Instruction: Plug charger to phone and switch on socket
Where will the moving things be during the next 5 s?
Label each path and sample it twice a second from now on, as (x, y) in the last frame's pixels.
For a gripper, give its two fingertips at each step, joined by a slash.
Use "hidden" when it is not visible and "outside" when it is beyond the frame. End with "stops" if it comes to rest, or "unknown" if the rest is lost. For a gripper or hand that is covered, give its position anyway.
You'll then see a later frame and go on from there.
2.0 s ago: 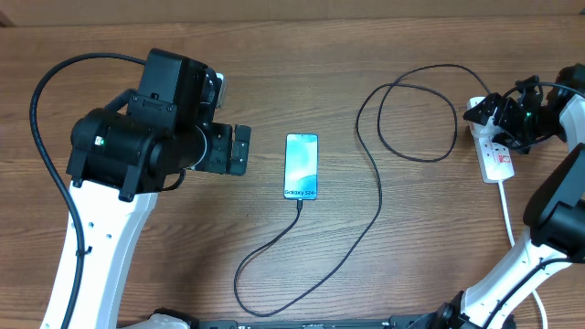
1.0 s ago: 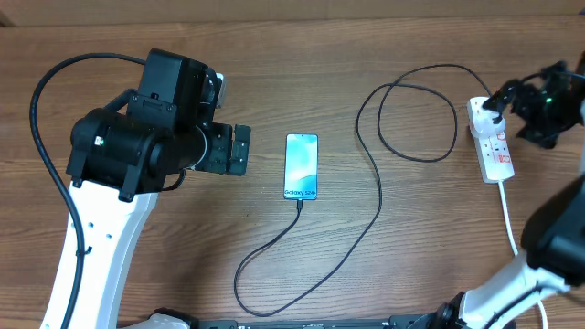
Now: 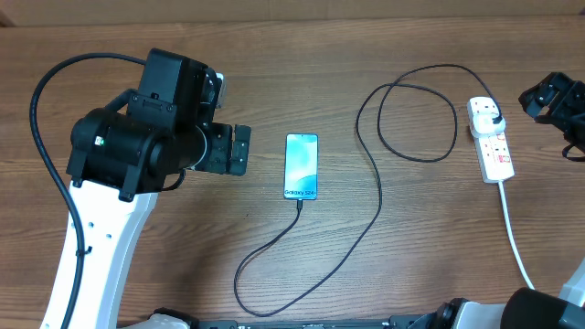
robot's left gripper: (187, 143)/(243, 150) (187, 143)/(243, 150) (187, 143)/(243, 150) (187, 143)/(243, 150) (184, 144)/(241, 150) (185, 131)/(240, 137) (164, 142)/(218, 147) (155, 173)/(207, 178) (157, 193)/(206, 193) stops

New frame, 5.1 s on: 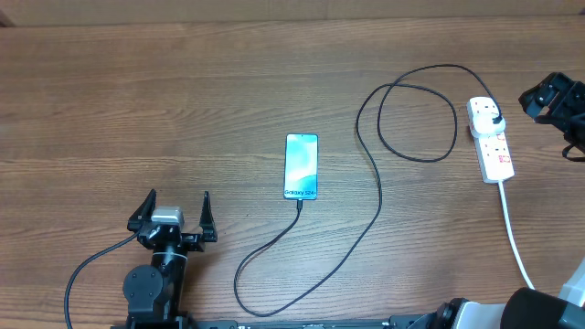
robot's right gripper: (524, 100)/(569, 131) (524, 100)/(569, 131) (524, 101)/(569, 131) (527, 92)/(571, 122) (481, 59)/(531, 70) (385, 126)/(430, 107) (380, 185)/(422, 160) (386, 195)/(429, 176) (395, 193)/(439, 181) (405, 188)/(449, 182) (405, 188)/(449, 182)

